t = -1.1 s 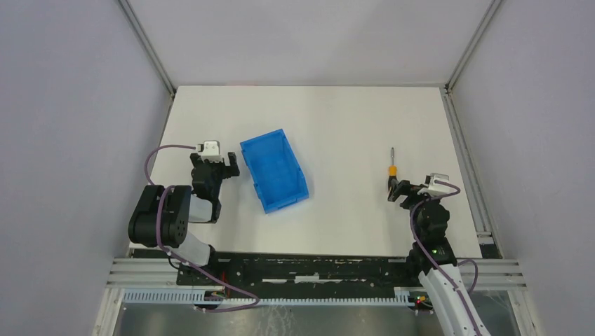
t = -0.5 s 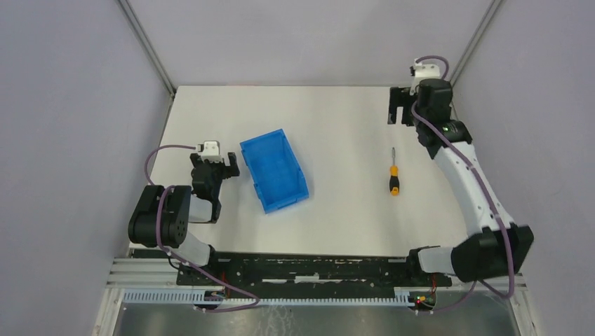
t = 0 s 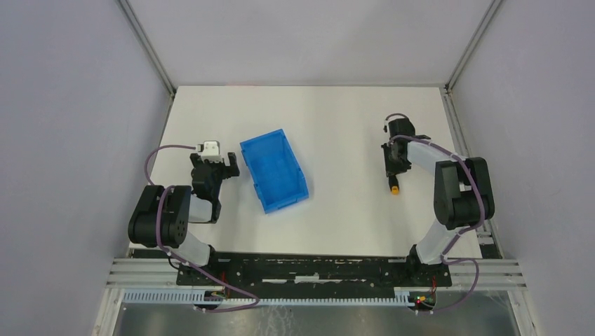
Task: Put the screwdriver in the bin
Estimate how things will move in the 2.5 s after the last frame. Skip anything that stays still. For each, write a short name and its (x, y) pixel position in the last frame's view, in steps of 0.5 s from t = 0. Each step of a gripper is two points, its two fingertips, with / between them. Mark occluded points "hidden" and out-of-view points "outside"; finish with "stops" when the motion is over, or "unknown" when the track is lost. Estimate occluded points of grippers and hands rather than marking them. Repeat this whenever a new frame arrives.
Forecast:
screwdriver with orange and black handle: (393, 172) (380, 140) (295, 147) (278, 171) stops
right gripper: (389, 175)/(397, 174) (377, 143)/(385, 142) (294, 151)/(301, 148) (276, 175)/(283, 170) (267, 173)/(280, 167) (347, 181)/(362, 181)

